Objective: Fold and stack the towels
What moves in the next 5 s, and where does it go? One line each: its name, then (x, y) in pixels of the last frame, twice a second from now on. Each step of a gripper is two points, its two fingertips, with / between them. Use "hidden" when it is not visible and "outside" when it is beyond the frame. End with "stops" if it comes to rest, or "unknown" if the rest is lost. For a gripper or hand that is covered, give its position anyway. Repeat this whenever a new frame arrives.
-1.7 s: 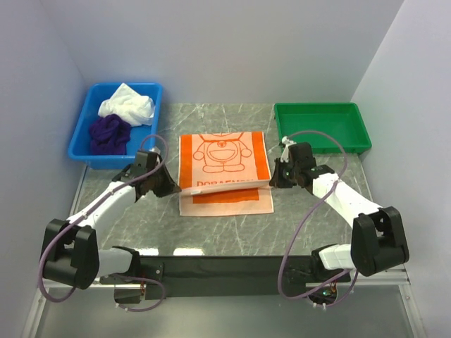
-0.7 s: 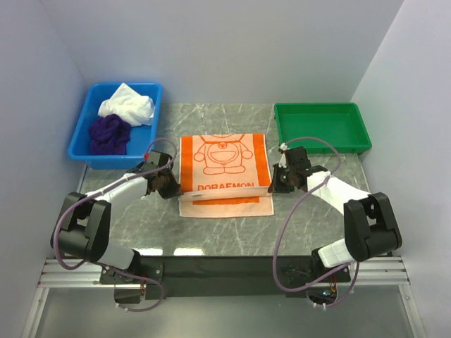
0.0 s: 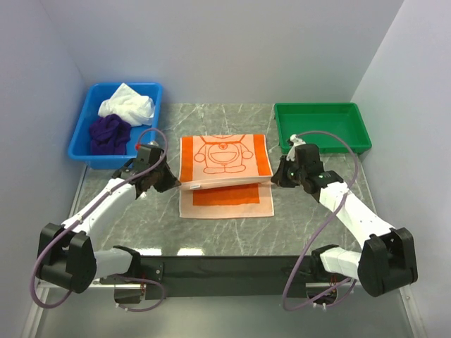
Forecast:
orange Doraemon towel: (225, 176) (226, 179) (226, 182) (226, 184) (227, 184) (227, 186) (225, 191) stops
robot's left gripper: (178, 183)/(178, 183) (178, 190)/(178, 190) (177, 183)/(177, 183) (179, 201)/(179, 201) (179, 196)/(179, 196) (178, 193)/(178, 193) (180, 216)/(180, 216) (164, 215)/(181, 204) (156, 190)/(178, 183) (152, 182)/(176, 176) (156, 184)/(178, 179)
robot's right gripper: (274, 180)/(274, 180) (274, 188)/(274, 188) (276, 183)/(276, 183) (274, 198)/(274, 198) (274, 194)/(274, 194) (277, 191)/(277, 191) (274, 216)/(275, 216) (266, 206)/(277, 208) (238, 215)/(252, 208) (233, 226)/(243, 217) (239, 232)/(243, 229)

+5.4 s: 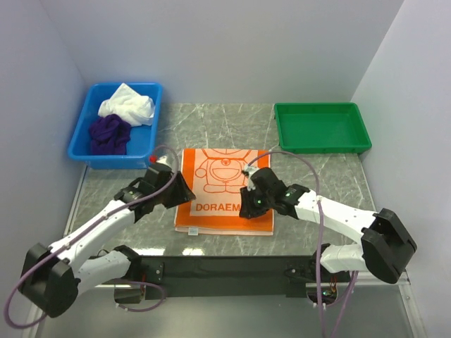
orange Doraemon towel: (225, 192) (225, 193) (225, 194) (225, 195) (225, 195) (223, 205) (221, 212) stops
robot's left gripper: (184, 200)/(195, 197) (189, 230)/(191, 229) (183, 235)/(187, 233) (178, 221)/(192, 214) (194, 191)/(204, 188) (187, 219)/(197, 215) (198, 191)/(209, 188) (232, 218)/(238, 219) (233, 231)/(238, 232) (224, 204)/(232, 205) (187, 179)/(196, 179)
robot's right gripper: (240, 215)/(243, 214) (259, 221)/(261, 221) (265, 219)/(269, 220) (268, 211)/(275, 212) (254, 184)/(261, 185) (258, 210)/(265, 211) (252, 171)/(257, 172) (243, 167)/(248, 168) (248, 162)/(252, 164) (250, 155)/(254, 157) (253, 160)/(260, 159)

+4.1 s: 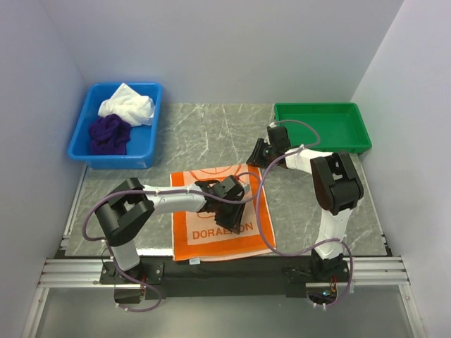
orange Doraemon towel: (222, 213) (222, 213) (223, 212) (223, 212) (224, 212) (225, 212) (225, 212) (226, 212) (227, 212) (230, 209) (230, 208)
robot's left gripper: (233, 230)/(239, 232) (209, 187)/(218, 187) (186, 182)/(195, 182) (187, 185)/(196, 186) (181, 166)/(199, 166) (157, 163)/(182, 161) (157, 162)/(182, 160) (161, 163)/(186, 162) (173, 158)/(190, 160) (179, 161)/(194, 163) (177, 166)/(190, 168)
robot's right gripper: (248, 162)/(252, 164) (249, 154)/(255, 155) (254, 163)/(259, 162) (261, 170)/(266, 169) (264, 164)/(271, 163) (260, 162)/(267, 159) (259, 169)/(265, 165) (262, 168)/(262, 168) (265, 168)/(265, 168) (268, 166)/(268, 166) (268, 165)/(268, 165)

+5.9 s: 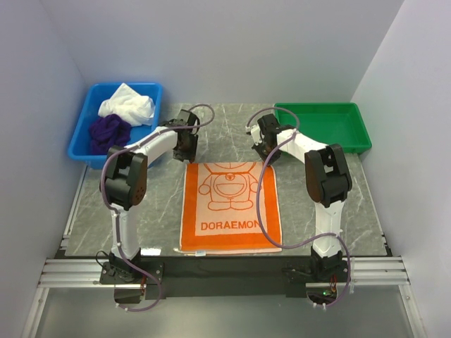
orange Doraemon towel: (230, 208) (230, 208) (230, 208) (230, 204) (227, 188) (224, 174) (223, 176) (223, 182) (223, 188) (223, 192) (223, 193)
robot's left gripper: (184, 161)/(192, 162) (184, 165)/(193, 166) (189, 166)/(192, 167) (189, 165)/(189, 165) (183, 149)/(183, 149) (180, 129)/(180, 129) (178, 140)/(178, 140) (176, 146)/(176, 146) (175, 167)/(175, 167) (175, 184)/(175, 184) (176, 197)/(176, 197)
robot's right gripper: (268, 165)/(268, 165) (268, 165)/(268, 165) (268, 165)/(268, 165) (268, 163)/(268, 163) (263, 143)/(263, 143) (264, 132)/(264, 132) (266, 139)/(266, 139) (270, 150)/(270, 150) (269, 161)/(269, 161) (270, 176)/(270, 176) (268, 189)/(268, 189)

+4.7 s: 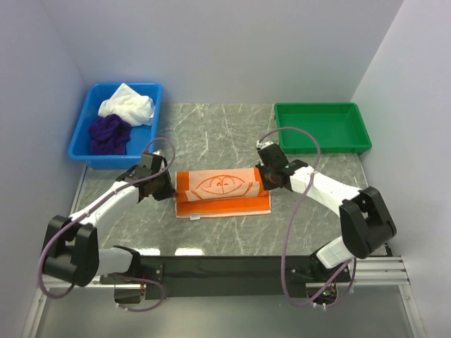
orange Doraemon towel: (223, 192) (223, 193) (226, 186) (228, 181) (228, 181) stops
robot's left gripper: (175, 194)/(175, 194) (177, 199)/(177, 199) (183, 191)/(183, 191) (183, 182)/(183, 182) (180, 174)/(180, 174) (181, 186)/(181, 186) (177, 190)/(182, 188) (171, 172)/(191, 165) (189, 205)/(200, 203) (184, 210)/(195, 206) (184, 197)/(191, 193)
robot's right gripper: (268, 184)/(268, 184) (267, 190)/(267, 190) (270, 184)/(270, 184) (273, 177)/(273, 177) (274, 170)/(274, 170) (273, 182)/(273, 182) (273, 185)/(277, 185) (265, 170)/(275, 170) (258, 196)/(265, 196) (262, 197)/(268, 197) (268, 192)/(274, 194)

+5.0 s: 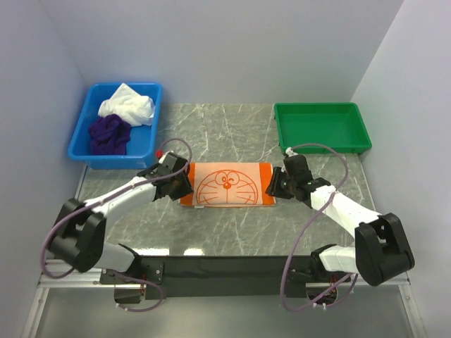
orange Doraemon towel: (228, 184) (221, 185) (209, 187) (209, 187) (210, 187) (210, 187) (210, 187) (211, 186) (217, 178) (232, 159) (246, 140)
robot's left gripper: (185, 194)/(193, 191) (175, 198)/(182, 194) (184, 181)/(207, 177) (238, 196)/(257, 206) (248, 199)/(260, 209) (252, 202)/(252, 202) (249, 200)/(249, 200) (250, 195)/(250, 195) (250, 195)/(252, 196) (235, 191)/(256, 199) (185, 174)/(209, 175)
robot's right gripper: (267, 191)/(273, 192) (269, 199)/(274, 200) (273, 178)/(291, 183) (289, 181)/(309, 191) (288, 185)/(307, 195) (277, 183)/(294, 194) (256, 179)/(266, 192) (240, 178)/(248, 191) (239, 187)/(240, 188) (246, 177)/(246, 177) (260, 135)/(261, 136)

